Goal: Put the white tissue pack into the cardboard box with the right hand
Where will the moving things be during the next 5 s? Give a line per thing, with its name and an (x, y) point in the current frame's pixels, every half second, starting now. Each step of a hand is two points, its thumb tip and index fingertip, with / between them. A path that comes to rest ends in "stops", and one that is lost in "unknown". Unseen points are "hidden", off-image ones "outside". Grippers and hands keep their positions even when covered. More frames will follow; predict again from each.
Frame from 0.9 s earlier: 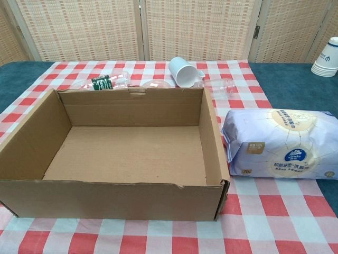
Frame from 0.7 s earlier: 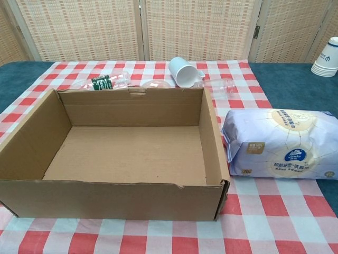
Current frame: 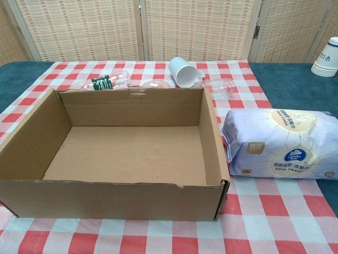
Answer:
white and lavender tissue pack: (291, 143) (291, 143) (291, 143) (292, 145) (291, 143) (291, 142) (287, 99) (220, 55) (124, 76) (105, 114) (112, 139)
right robot hand: outside (337, 130)/(318, 71) (318, 148)/(275, 83) (305, 155)/(266, 96) (296, 155)/(266, 106) (295, 151)/(271, 110) (294, 109)/(270, 60) (227, 67)/(203, 11) (131, 89)/(110, 29) (111, 120)/(93, 68) (123, 114)/(96, 51)

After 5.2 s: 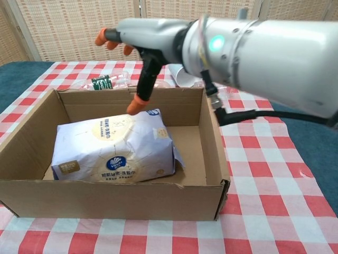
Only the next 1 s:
right robot hand: (128, 112)/(97, 43) (304, 60)/(337, 0) outside

